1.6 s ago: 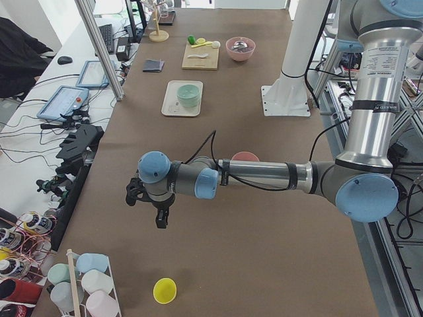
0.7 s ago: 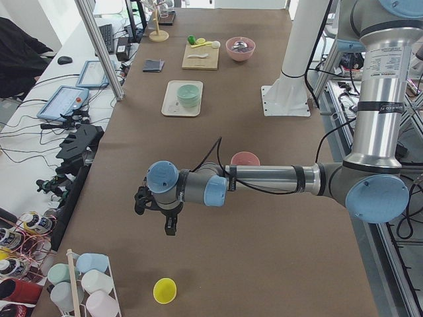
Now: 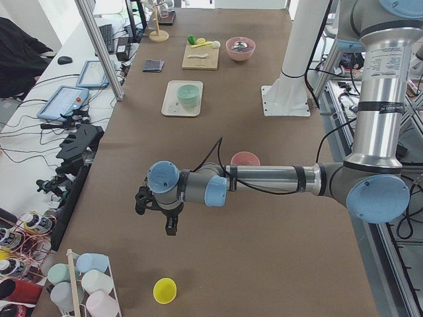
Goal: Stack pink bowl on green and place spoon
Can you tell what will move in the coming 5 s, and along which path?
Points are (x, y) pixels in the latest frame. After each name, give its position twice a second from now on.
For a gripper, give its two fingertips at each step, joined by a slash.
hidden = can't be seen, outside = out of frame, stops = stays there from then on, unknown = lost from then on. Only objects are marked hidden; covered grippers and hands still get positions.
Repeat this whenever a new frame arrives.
robot's left gripper: (175, 229)/(178, 206) (173, 228)/(176, 205) (173, 228)/(176, 205) (173, 228)/(176, 204) (173, 227)/(176, 204) (171, 223)/(175, 200) (166, 198)/(173, 176) (173, 173)/(179, 153) (185, 170)/(188, 151) (214, 179)/(215, 160) (234, 177)/(234, 159)
robot's right gripper: (211, 3)/outside (211, 3)/outside (211, 3)/outside (211, 3)/outside (211, 3)/outside (211, 3)/outside (210, 3)/outside (208, 2)/outside (206, 4)/outside (203, 6)/(205, 2) (201, 9)/(203, 6)

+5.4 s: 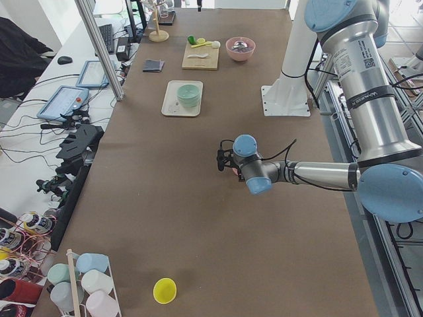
small pink bowl: (245, 164) (245, 164) (245, 164) hidden hidden hidden hidden hidden hidden (188, 78) (188, 77)
robot's left gripper: (240, 178)/(240, 161) (242, 177)/(242, 165) (244, 179)/(244, 169) (244, 172)/(244, 171) (239, 157)/(239, 156) (221, 136)/(221, 136) (206, 109)/(206, 109) (198, 89)/(197, 89) (193, 85)/(193, 84) stops
robot's right gripper: (199, 12)/(201, 8) (199, 12)/(200, 8) (199, 13)/(200, 9) (199, 13)/(200, 9) (199, 14)/(200, 10) (195, 30)/(196, 24) (192, 45)/(193, 39) (193, 55)/(194, 48) (194, 58)/(195, 51) stops

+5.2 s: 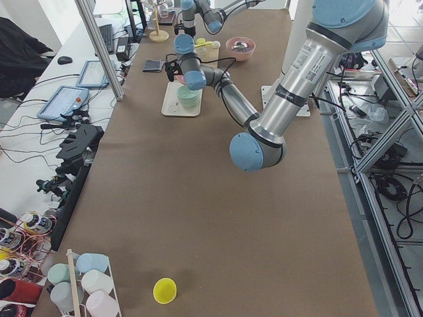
small pink bowl: (188, 77) (188, 81) (188, 85) (188, 87) stops
white spoon: (196, 52) (194, 48) (192, 45) (192, 46) (191, 46) (191, 45) stops
robot's left gripper: (192, 85)/(192, 84) (193, 85)/(193, 85) (191, 90)/(191, 90) (190, 92)/(190, 91) (188, 94)/(188, 93) (188, 94)/(188, 94) (189, 95)/(189, 94) (190, 95)/(190, 95) stops
robot's right gripper: (191, 52)/(191, 51) (189, 48)/(189, 47) (188, 47)/(188, 47) (188, 47)/(188, 47) (188, 47)/(188, 47) (188, 47)/(188, 47) (187, 47)/(187, 47) (186, 47)/(186, 47) stops

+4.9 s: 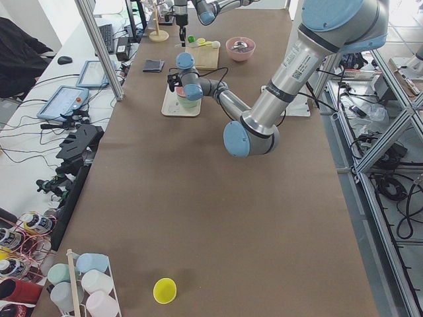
white spoon: (188, 45) (189, 53) (189, 61) (190, 69) (189, 73) (188, 75) hidden (182, 89) stops
robot's left gripper: (191, 97)/(190, 95) (190, 99)/(188, 86) (183, 96)/(180, 81) (177, 110)/(175, 94) (176, 117)/(174, 101) (176, 120)/(175, 103) (176, 120)/(175, 104) (168, 129)/(168, 112) (152, 158)/(158, 141) (154, 193)/(161, 173) (162, 217)/(167, 196)
robot's right gripper: (183, 47)/(183, 47) (181, 46)/(181, 46) (181, 52)/(181, 51) (182, 70)/(182, 70) (179, 76)/(179, 75) (178, 76)/(179, 76) (176, 75)/(181, 72) (181, 57)/(184, 52) (189, 29)/(188, 21) (205, 10)/(204, 4) (212, 6)/(212, 1)

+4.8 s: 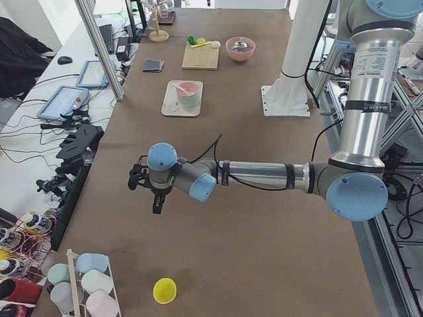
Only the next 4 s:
robot's left gripper: (159, 208)/(164, 187) (168, 225)/(171, 203) (175, 219)/(176, 196) (179, 220)/(182, 197) stops
robot's right gripper: (209, 6)/(209, 1) (215, 7)/(216, 1) (220, 8)/(220, 3) (219, 8)/(219, 3) (216, 8)/(216, 3) (213, 9)/(214, 3) stops

